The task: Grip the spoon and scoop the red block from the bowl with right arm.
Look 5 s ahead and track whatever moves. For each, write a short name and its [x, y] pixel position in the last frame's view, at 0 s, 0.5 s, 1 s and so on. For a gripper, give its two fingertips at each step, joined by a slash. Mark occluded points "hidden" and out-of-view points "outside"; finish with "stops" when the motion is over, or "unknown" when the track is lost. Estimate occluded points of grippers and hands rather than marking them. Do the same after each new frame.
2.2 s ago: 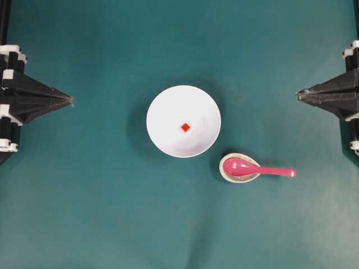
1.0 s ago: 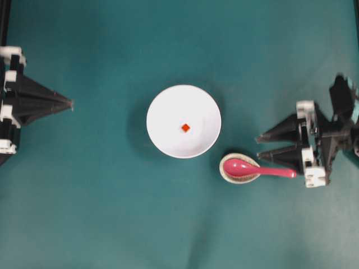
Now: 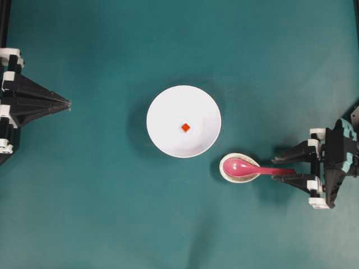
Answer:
pink soup spoon: [254, 169] [252, 171] [251, 173] [249, 172] [241, 159] [233, 129] [223, 126] [213, 128] [209, 131] [207, 131] [202, 122]
robot's right gripper: [273, 185]/[275, 156] [272, 185]/[274, 158] [270, 183]/[271, 163] [267, 188]/[268, 166] [257, 171]/[256, 148] [252, 143]/[254, 120] [244, 116]/[247, 95] [226, 136]/[228, 117] [213, 132]/[215, 114] [217, 134]/[220, 117] [213, 133]/[215, 117]

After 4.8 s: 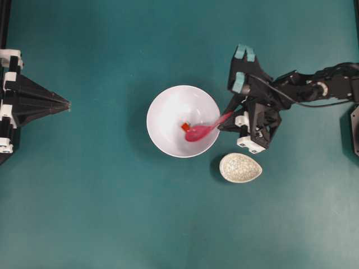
pink soup spoon: [206, 129] [198, 113] [191, 111] [186, 114] [181, 118] [182, 115] [182, 112] [184, 109] [197, 105] [211, 86] [215, 88]
small red block: [186, 127] [176, 115] [168, 119] [164, 121] [159, 123] [159, 119] [159, 114] [160, 109] [173, 103] [183, 83] [187, 85]
robot's right gripper: [216, 134]/[219, 118] [208, 120]/[212, 104] [202, 117]/[206, 100] [193, 122]/[196, 105] [190, 122]/[194, 105] [188, 116]/[192, 98] [185, 112]/[189, 94] [198, 115]/[203, 96] [218, 116]/[222, 93] [232, 103]/[236, 78] [242, 103]/[245, 78]

